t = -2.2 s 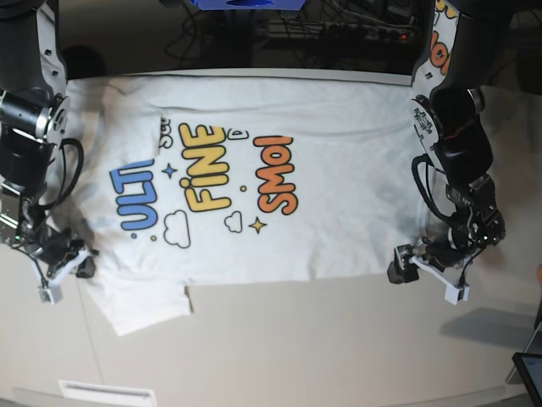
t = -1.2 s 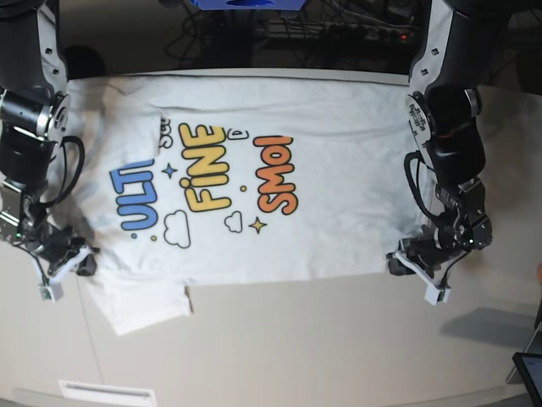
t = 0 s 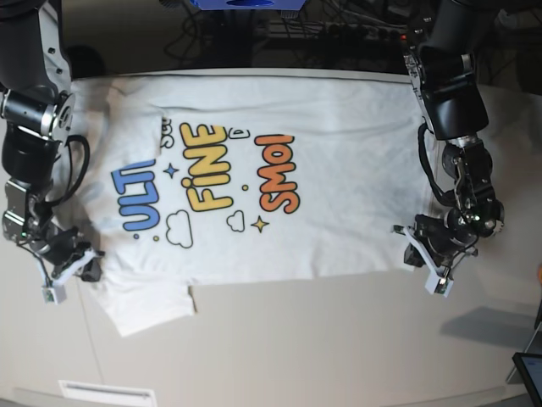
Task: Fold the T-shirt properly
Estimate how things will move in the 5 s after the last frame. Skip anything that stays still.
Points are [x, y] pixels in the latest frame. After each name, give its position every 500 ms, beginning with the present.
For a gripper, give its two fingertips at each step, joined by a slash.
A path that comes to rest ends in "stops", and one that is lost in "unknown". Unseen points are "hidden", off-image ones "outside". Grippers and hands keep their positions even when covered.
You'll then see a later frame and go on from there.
robot's left gripper: [408, 257]/[404, 255] [448, 258]/[417, 258] [426, 258]/[397, 262] [404, 262]/[388, 263] [395, 260]/[394, 260] [403, 253]/[401, 253] [413, 252]/[412, 252] [419, 266]/[417, 266] [419, 266]/[417, 266] [417, 263]/[416, 263] [414, 256]/[412, 256]
robot's right gripper: [95, 280]/[94, 280] [96, 279]/[94, 279] [95, 279]/[94, 279] [95, 279]/[94, 279] [95, 279]/[93, 279] [95, 279]/[93, 279] [96, 277]/[94, 277] [96, 275]/[94, 275] [94, 292]/[92, 292] [89, 287]/[87, 287] [89, 283]/[87, 283]

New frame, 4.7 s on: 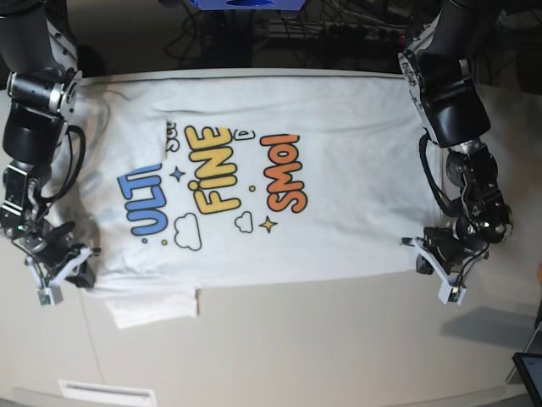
white printed T-shirt: [251, 186] [251, 182] [251, 177] [251, 172] [252, 170] [255, 172] [258, 172] [254, 164] [251, 157] [248, 154] [249, 153]
robot's left gripper: [418, 263]/[416, 263] [414, 246]/[412, 246] [422, 240]/[421, 240] [429, 224]/[427, 223] [432, 227]/[431, 227] [437, 237]/[435, 236] [443, 240]/[441, 240] [439, 222]/[438, 221] [430, 189]/[429, 189] [423, 166]/[422, 165] [421, 158]/[420, 157]
robot's right gripper: [89, 286]/[88, 286] [89, 279]/[87, 279] [85, 272]/[83, 272] [84, 263]/[82, 263] [77, 253]/[75, 253] [89, 267]/[88, 267] [86, 277]/[84, 278] [83, 261]/[81, 261] [86, 244]/[84, 244] [88, 234]/[86, 235] [91, 226]/[86, 227]

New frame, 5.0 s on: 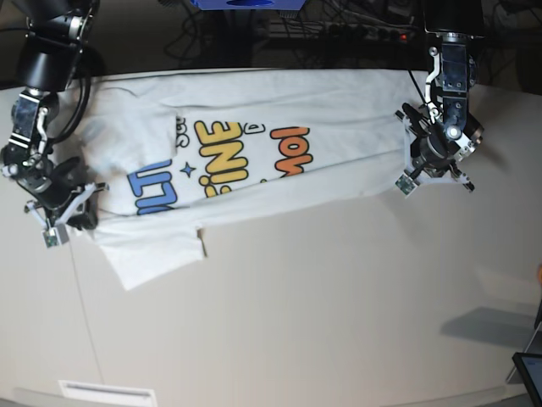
robot's left gripper: [421, 158]/[420, 157] [421, 165]/[420, 164] [411, 179]/[410, 177] [411, 187]/[410, 186] stops
robot's right gripper: [91, 226]/[86, 227] [78, 233]/[48, 241] [63, 231]/[31, 235] [57, 211]/[25, 210] [67, 210]/[32, 211] [88, 247]/[51, 251] [131, 253]/[100, 260] [114, 257]/[84, 261] [134, 261]/[105, 268] [119, 262]/[118, 263] [113, 264]/[111, 264]

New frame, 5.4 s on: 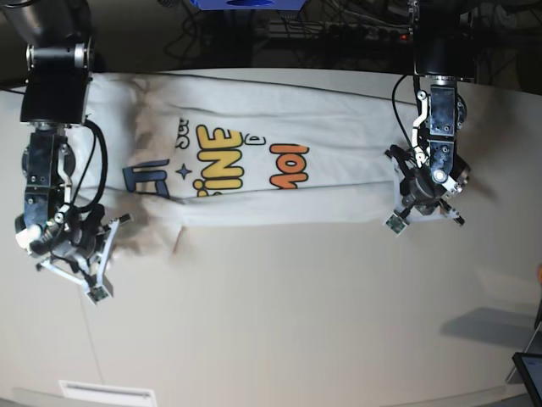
white printed T-shirt: [246, 157] [248, 155] [250, 153] [252, 151] [252, 150] [251, 149] [251, 144] [255, 141] stops
robot's left gripper: [408, 187]/[407, 186] [409, 187]/[408, 186] [419, 192]/[418, 191] [418, 196]/[417, 195] [418, 195]/[417, 194] [421, 195]/[420, 193] [414, 175]/[413, 174] [429, 166]/[428, 165] [428, 173]/[419, 153] [442, 174]/[439, 170] [459, 179]/[459, 179]
robot's right gripper: [104, 254]/[102, 255] [98, 231]/[97, 232] [101, 218]/[99, 219] [99, 210]/[98, 210] [85, 189]/[83, 190] [80, 171]/[79, 172] [87, 153]/[85, 154] [92, 152]/[91, 153] [106, 143]/[91, 146] [84, 122]/[69, 123] [59, 161]/[52, 162]

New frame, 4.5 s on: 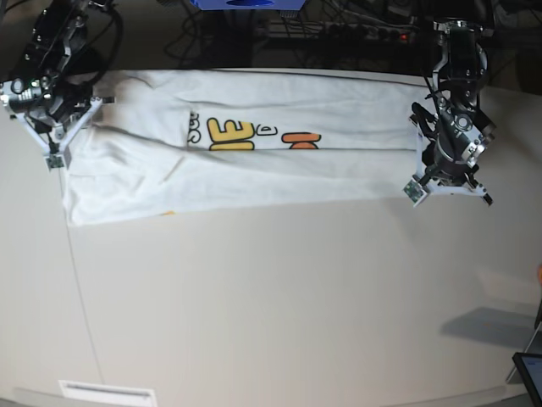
white printed T-shirt: [255, 141] [255, 141] [255, 141] [252, 143] [239, 155] [223, 165] [206, 165] [199, 165] [193, 165] [186, 165] [186, 165]
robot's left gripper: [442, 174]/[439, 170] [459, 179]/[459, 179] [403, 174]/[402, 174] [396, 155]/[396, 155] [396, 156]/[396, 156] [334, 177]/[334, 177] [331, 170]/[331, 169] [338, 173]/[338, 173] [371, 173]/[371, 173] [427, 159]/[423, 158] [442, 159]/[424, 155]
robot's right gripper: [84, 122]/[69, 123] [59, 161]/[52, 162] [104, 155]/[103, 156] [109, 160]/[108, 160] [115, 168]/[115, 169] [81, 175]/[80, 175] [63, 180]/[62, 181] [50, 181]/[49, 181] [39, 179]/[38, 179] [35, 177]/[34, 177] [22, 205]/[22, 205]

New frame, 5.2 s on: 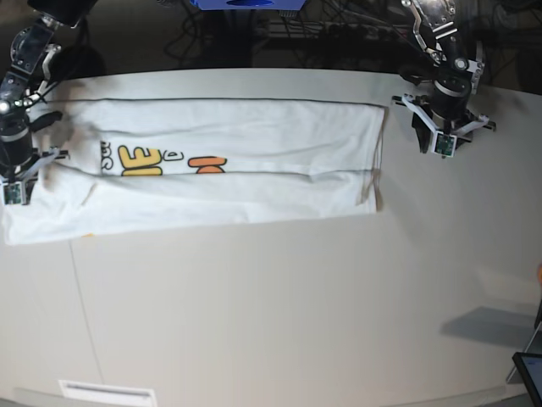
robot's left gripper: [440, 150]/[423, 145] [431, 151]/[405, 145] [435, 165]/[408, 159] [429, 166]/[395, 160] [429, 171]/[395, 166] [414, 175]/[380, 169] [411, 168]/[386, 169] [375, 172]/[351, 170] [369, 175]/[351, 175] [362, 169]/[357, 169] [363, 171]/[361, 170]
robot's right gripper: [24, 201]/[23, 201] [40, 174]/[39, 174] [40, 174]/[39, 174] [40, 170]/[39, 170] stops

